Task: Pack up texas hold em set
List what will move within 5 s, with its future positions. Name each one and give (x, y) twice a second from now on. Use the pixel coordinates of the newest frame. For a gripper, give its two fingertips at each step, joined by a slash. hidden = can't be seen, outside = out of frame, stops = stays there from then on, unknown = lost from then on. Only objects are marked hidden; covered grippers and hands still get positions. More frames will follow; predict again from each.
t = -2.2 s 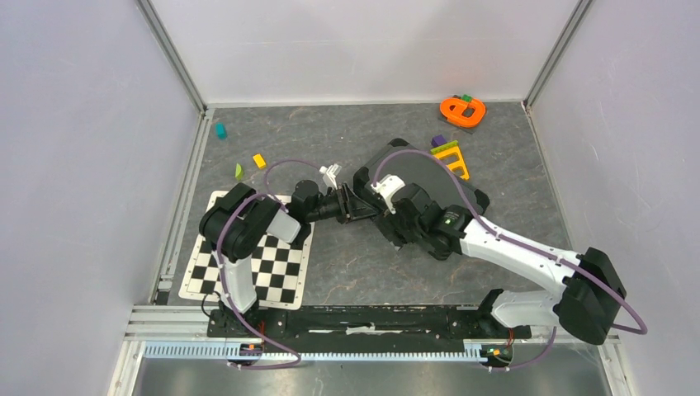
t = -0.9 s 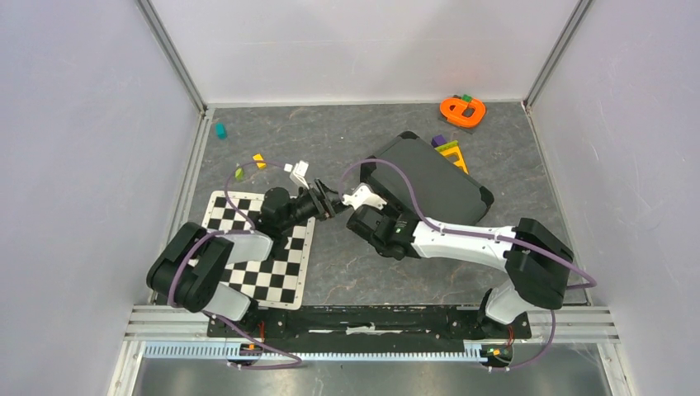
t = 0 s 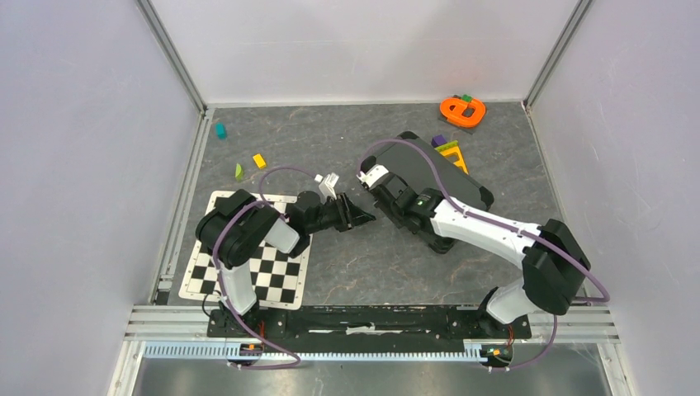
robot's left gripper: (370, 218)/(375, 217) (375, 213)/(379, 212) (374, 217)/(380, 216) (376, 220)/(384, 221) (382, 217)/(393, 221) (392, 209)/(401, 217) (396, 215)/(402, 221) (391, 221)/(394, 224) (389, 226)/(389, 226) (392, 229)/(395, 232) (395, 235)/(397, 237)
robot's right gripper: (399, 214)/(404, 210) (398, 219)/(399, 217) (396, 218)/(399, 216) (398, 211)/(401, 209) (397, 209)/(401, 207) (396, 209)/(399, 207) (396, 209)/(400, 207) (397, 210)/(401, 208) (397, 215)/(401, 213) (394, 227)/(397, 225) (388, 226)/(398, 219)

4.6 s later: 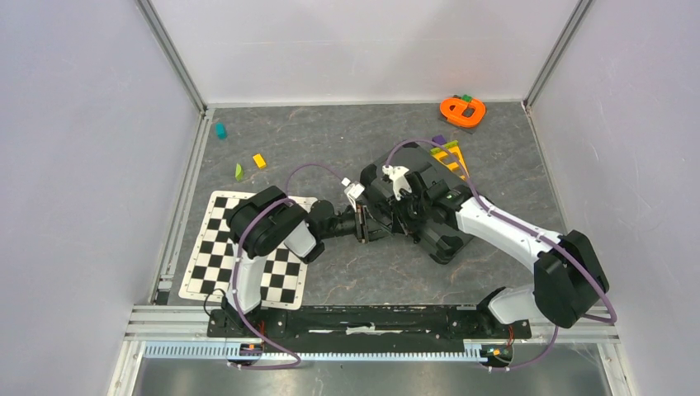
black poker case: (423, 201) (426, 202) (428, 202) (429, 202) (430, 201) (430, 201) (431, 201) (434, 199) stops
robot's left gripper: (393, 230)/(395, 233) (395, 235)/(397, 237) (395, 236)/(397, 238) (395, 235)/(398, 236) (399, 221)/(403, 225) (399, 222)/(402, 224) (398, 222)/(399, 222) (396, 227)/(396, 227) (404, 225)/(405, 225) stops
robot's right gripper: (394, 228)/(398, 225) (376, 221)/(387, 212) (389, 224)/(413, 203) (407, 230)/(421, 218) (410, 223)/(412, 221) (399, 225)/(411, 216) (391, 222)/(405, 212) (405, 240)/(421, 228) (400, 215)/(428, 197) (417, 226)/(440, 210) (416, 226)/(436, 210)

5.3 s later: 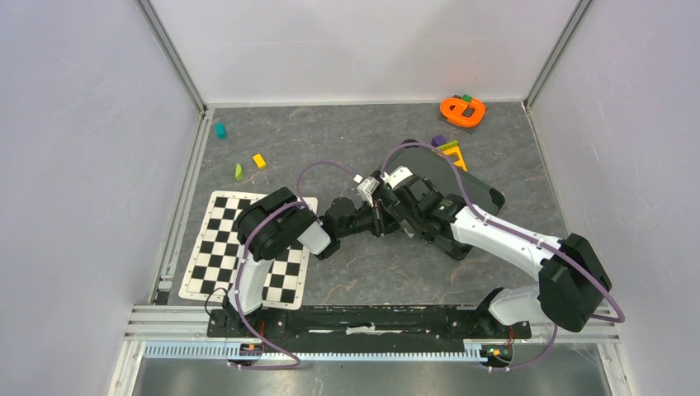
robot's right gripper: (412, 223)/(434, 207) (411, 222)/(431, 206) (411, 222)/(431, 207) (411, 221)/(431, 206) (410, 222)/(430, 207) (410, 222)/(430, 207) (410, 222)/(430, 207) (409, 221)/(429, 206) (401, 214)/(421, 202) (400, 208)/(418, 198) (410, 203)/(412, 202)

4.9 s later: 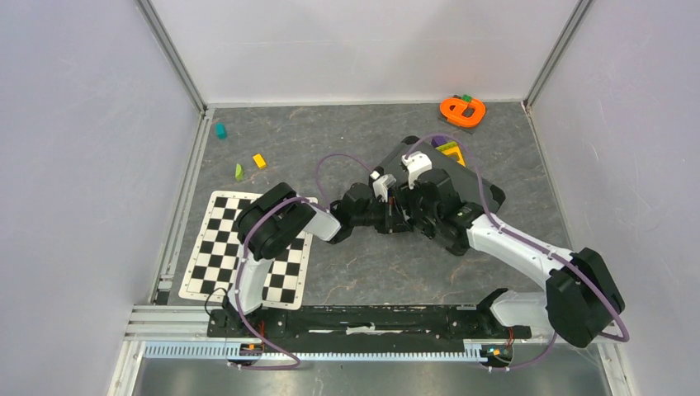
robot's left gripper: (410, 228)/(410, 228) (407, 220)/(407, 220) (396, 204)/(396, 204) (395, 208)/(395, 208) (368, 225)/(368, 225) (385, 223)/(385, 223) (399, 211)/(399, 211) (408, 213)/(408, 213) stops
robot's right gripper: (401, 205)/(416, 197) (428, 217)/(428, 217) (444, 187)/(448, 186) (460, 163)/(491, 168) (439, 153)/(465, 156) (434, 151)/(458, 153) (433, 151)/(456, 152) (429, 152)/(453, 153) (428, 154)/(451, 154) (427, 155)/(450, 155) (422, 162)/(444, 162)

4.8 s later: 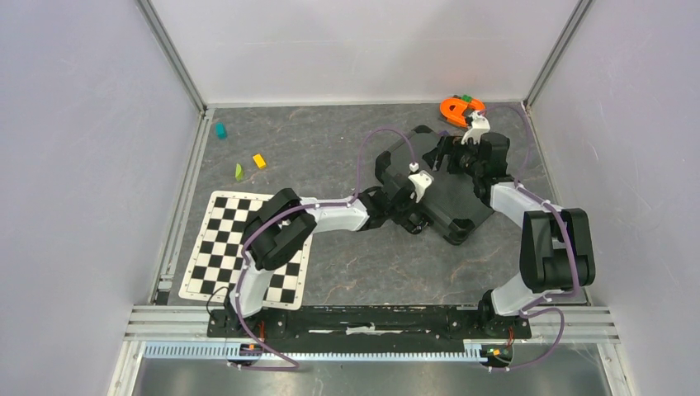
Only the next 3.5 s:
robot's left gripper: (408, 212)/(408, 212) (365, 182)/(383, 191) (285, 192)/(315, 195) (244, 182)/(273, 179) (242, 176)/(270, 175) (240, 188)/(270, 187) stops
robot's right gripper: (424, 159)/(447, 158) (446, 158)/(474, 163) (477, 204)/(509, 209) (476, 189)/(509, 192) stops

